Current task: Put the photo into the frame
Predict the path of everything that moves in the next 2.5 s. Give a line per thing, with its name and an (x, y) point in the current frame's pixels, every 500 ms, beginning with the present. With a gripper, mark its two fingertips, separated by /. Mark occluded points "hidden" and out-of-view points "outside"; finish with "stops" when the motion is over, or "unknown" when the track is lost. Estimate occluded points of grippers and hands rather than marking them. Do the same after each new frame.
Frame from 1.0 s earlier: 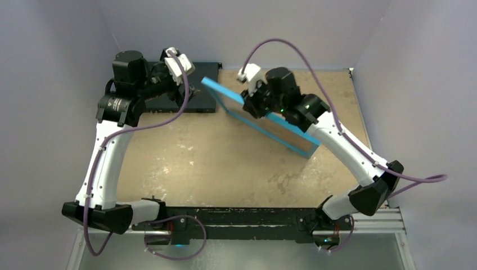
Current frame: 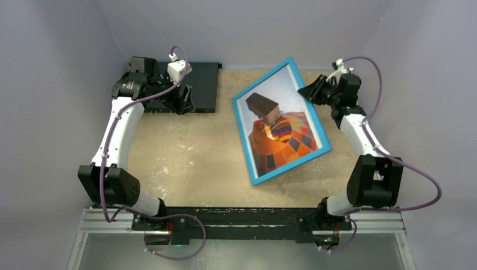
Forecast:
blue picture frame with balloon photo: (277, 123) (271, 135) (265, 146) stops
robot's left gripper: (183, 99)/(194, 108) (175, 114)/(189, 122) (173, 120)/(188, 129) (164, 121)/(182, 126) (165, 131)/(184, 134) (163, 126)/(183, 128)
robot's right gripper: (299, 92)/(302, 93) (293, 116)/(295, 117) (294, 121)/(305, 129) (312, 112)/(328, 123) (321, 122)/(339, 131) (305, 121)/(325, 123)

